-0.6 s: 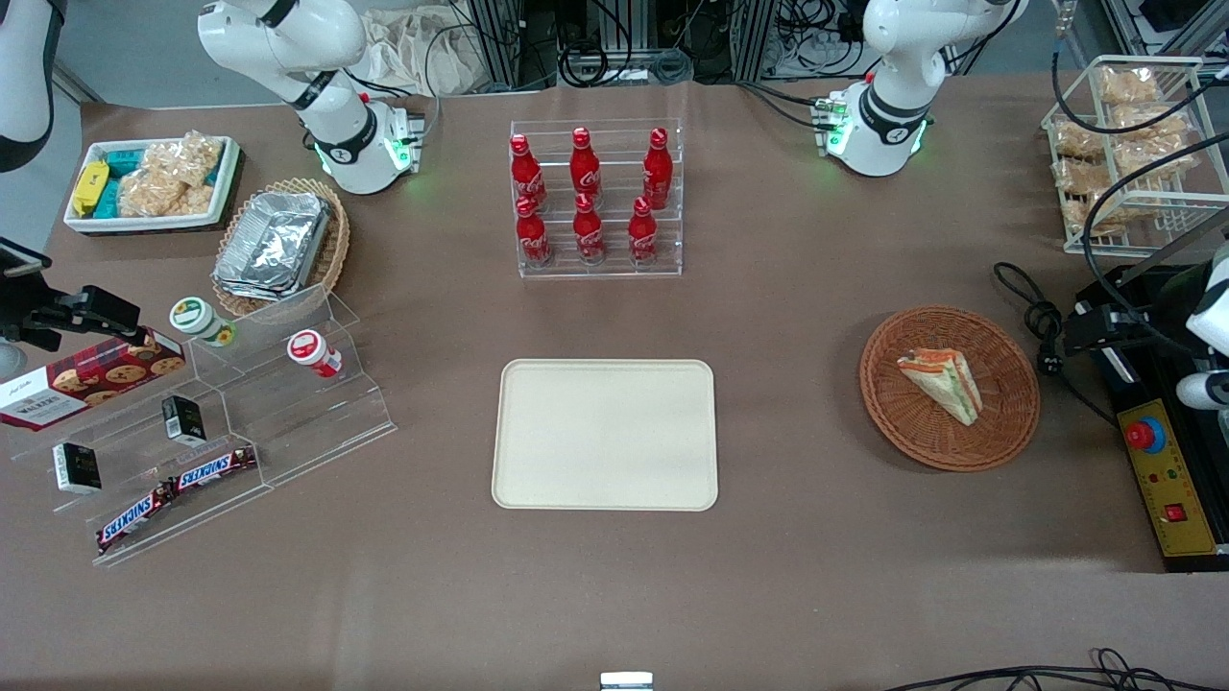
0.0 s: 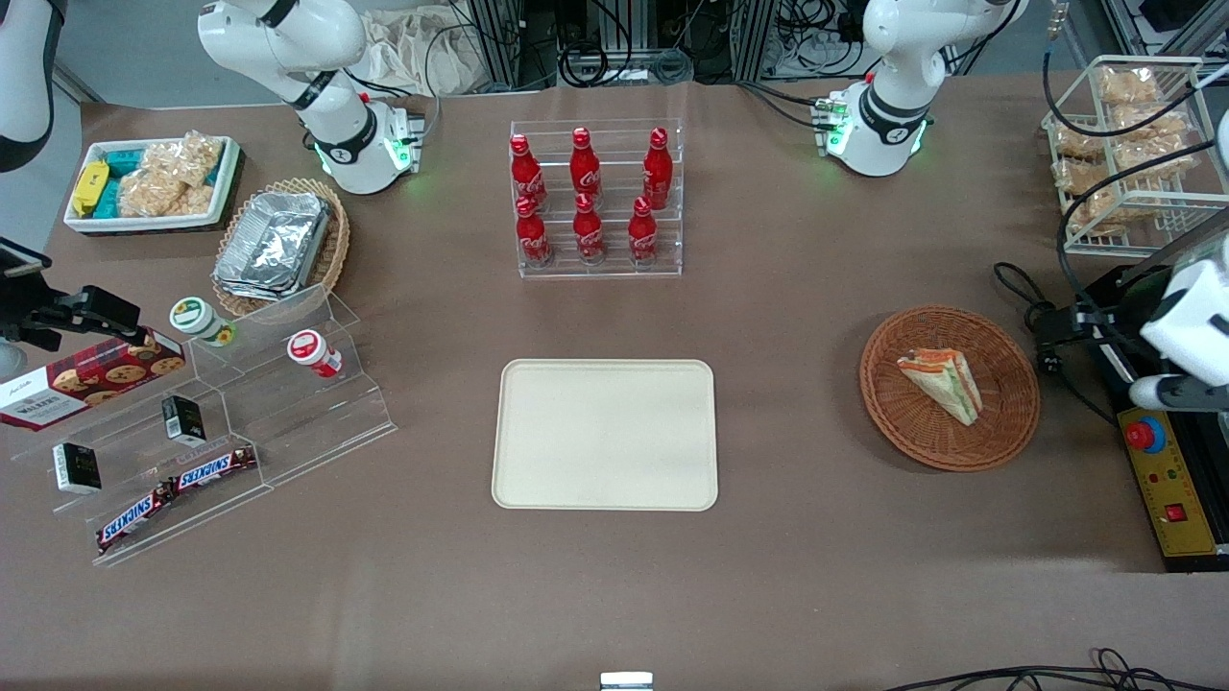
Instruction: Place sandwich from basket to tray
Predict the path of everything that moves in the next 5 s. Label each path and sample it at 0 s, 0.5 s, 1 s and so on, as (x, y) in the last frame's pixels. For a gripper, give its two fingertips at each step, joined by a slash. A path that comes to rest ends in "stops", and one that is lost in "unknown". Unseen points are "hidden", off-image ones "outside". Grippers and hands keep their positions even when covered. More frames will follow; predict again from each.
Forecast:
wrapped triangular sandwich: (943, 382) (943, 382) (943, 382) (943, 382) (952, 377) (970, 367) (967, 363) (819, 401) (697, 434) (690, 442) (686, 447)
right gripper: (1037, 336)/(1058, 315) (998, 356)/(1024, 338) (959, 377)/(989, 361) (936, 388)/(965, 372) (944, 384)/(969, 369) (969, 370)/(991, 356) (965, 358)/(991, 343) (808, 405)/(834, 392) (681, 445)/(706, 434) (675, 455)/(700, 444) (672, 461)/(697, 449)

